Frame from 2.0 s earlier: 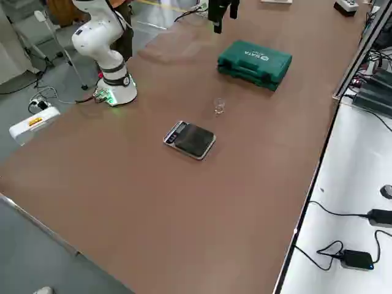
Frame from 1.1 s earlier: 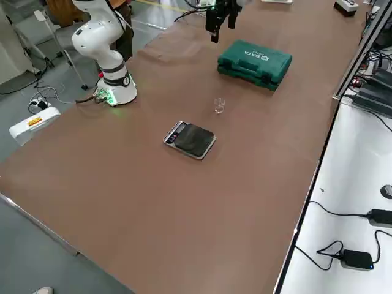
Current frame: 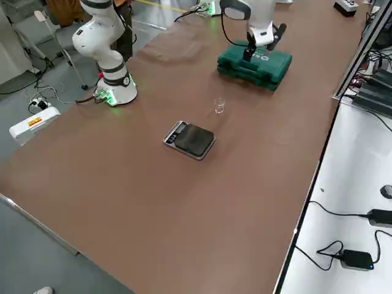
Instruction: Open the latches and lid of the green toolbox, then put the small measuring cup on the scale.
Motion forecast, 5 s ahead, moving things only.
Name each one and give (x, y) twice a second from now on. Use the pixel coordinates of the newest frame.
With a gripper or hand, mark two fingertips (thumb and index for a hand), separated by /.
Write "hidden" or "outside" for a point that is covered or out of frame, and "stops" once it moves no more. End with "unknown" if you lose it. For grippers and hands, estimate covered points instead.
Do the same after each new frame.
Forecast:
robot's left gripper: outside (281, 0)/(281, 0) (273, 9)/(273, 9) (272, 15)/(272, 15) (270, 23)/(270, 23) (270, 23)/(270, 23) (271, 22)/(271, 22) (274, 20)/(274, 20) stops
robot's right gripper: (248, 60)/(258, 44) (248, 69)/(255, 51) (245, 77)/(250, 60) (246, 74)/(250, 58) (246, 73)/(249, 62) (247, 72)/(249, 65) (249, 69)/(250, 65) (256, 59)/(258, 54) (259, 53)/(261, 47) (259, 46)/(262, 39) (260, 40)/(265, 31)

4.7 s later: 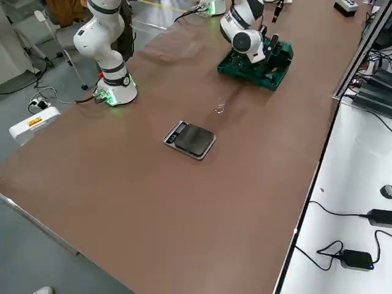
green toolbox: (256, 61) (257, 57) (259, 53) (261, 50) (262, 47) stops
human hand on the left: outside outside outside outside outside outside (68, 28)/(65, 32) (64, 29)/(61, 33) (57, 30)/(54, 34) (50, 31)/(48, 34) outside
robot's right gripper: (260, 44)/(263, 36) (260, 37)/(265, 27) (259, 29)/(264, 19) (259, 20)/(265, 9) (260, 10)/outside (259, 6)/outside (261, 5)/outside (261, 13)/outside (264, 20)/(274, 1) (249, 38)/(259, 22) (235, 36)/(247, 22)

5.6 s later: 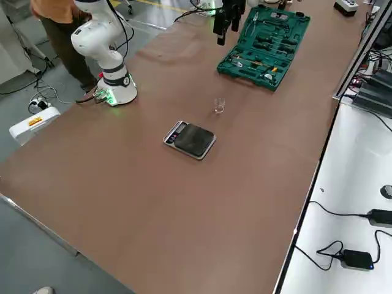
green toolbox: (264, 48) (262, 52) (261, 55) (260, 56) stops
robot's left gripper: (276, 21)/(276, 21) (276, 25)/(276, 25) (277, 29)/(277, 29) (276, 30)/(276, 30) (276, 31)/(276, 31) (275, 32)/(275, 32) (279, 28)/(279, 28) (289, 10)/(289, 10) outside outside outside
robot's right gripper: (221, 43)/(234, 30) (227, 59)/(238, 46) (222, 80)/(233, 68) (221, 88)/(231, 77) (221, 99)/(230, 89) (222, 101)/(229, 93) (220, 101)/(228, 93) (221, 101)/(227, 95) (221, 101)/(226, 96) (222, 102)/(225, 98) (223, 103)/(224, 101)

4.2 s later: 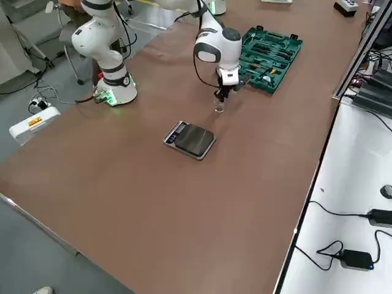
small clear measuring cup: (219, 106) (220, 106) (221, 106) (222, 104) (221, 104) (212, 116) (203, 129) (199, 134) (197, 135) stops
human hand on the left: outside outside (67, 25)/(66, 29) (65, 31)/(63, 35) (62, 39)/(60, 43) (65, 39)/(63, 43) (68, 39)/(66, 43) outside outside outside outside
human hand on the right: outside outside (130, 14)/(134, 15) outside outside outside outside outside outside outside (161, 17)/(164, 19)
robot's right gripper: (222, 101)/(226, 97) (222, 102)/(225, 99) (223, 103)/(224, 102) (223, 102)/(224, 101) (224, 95)/(225, 95) (215, 103)/(216, 102) (203, 124)/(204, 124) (200, 131)/(200, 130) (199, 132)/(200, 130) (197, 133)/(201, 128) (195, 131)/(200, 124)

